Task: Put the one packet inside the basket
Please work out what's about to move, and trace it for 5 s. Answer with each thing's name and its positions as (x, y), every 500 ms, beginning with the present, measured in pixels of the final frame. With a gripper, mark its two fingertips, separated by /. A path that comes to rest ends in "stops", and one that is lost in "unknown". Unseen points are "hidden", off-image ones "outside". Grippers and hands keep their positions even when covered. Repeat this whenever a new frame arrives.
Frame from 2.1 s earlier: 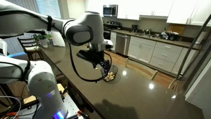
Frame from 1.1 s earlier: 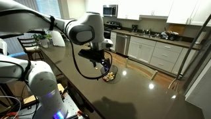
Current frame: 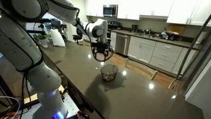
gripper: (105, 60)/(96, 58) (99, 60)/(92, 59) (98, 61)/(91, 60) (98, 62)/(91, 61) (98, 64)/(91, 64) (99, 68)/(92, 69) (98, 68)/(95, 68) (98, 66)/(98, 66) (99, 66)/(96, 66) (100, 66)/(93, 67) (98, 67)/(93, 67)

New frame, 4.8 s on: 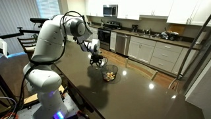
gripper: (99, 67)/(93, 67) (97, 68)/(94, 68) (96, 68)/(95, 68) (96, 68)/(95, 68) (98, 67)/(94, 67) (100, 66)/(93, 66) (99, 66)/(93, 67) (99, 67)/(92, 67) (97, 68)/(94, 68) (96, 69)/(95, 69) (98, 66)/(97, 66)

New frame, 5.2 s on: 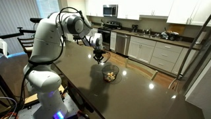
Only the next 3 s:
small yellow packet: (99, 63) (103, 57) (105, 61) (102, 69) (108, 78) stops
gripper: (99, 64)/(99, 64) (103, 57)/(103, 57) (106, 61)/(106, 61) (102, 67)/(101, 66) (104, 67)/(98, 65) (106, 64)/(98, 62) (106, 63)/(99, 61)

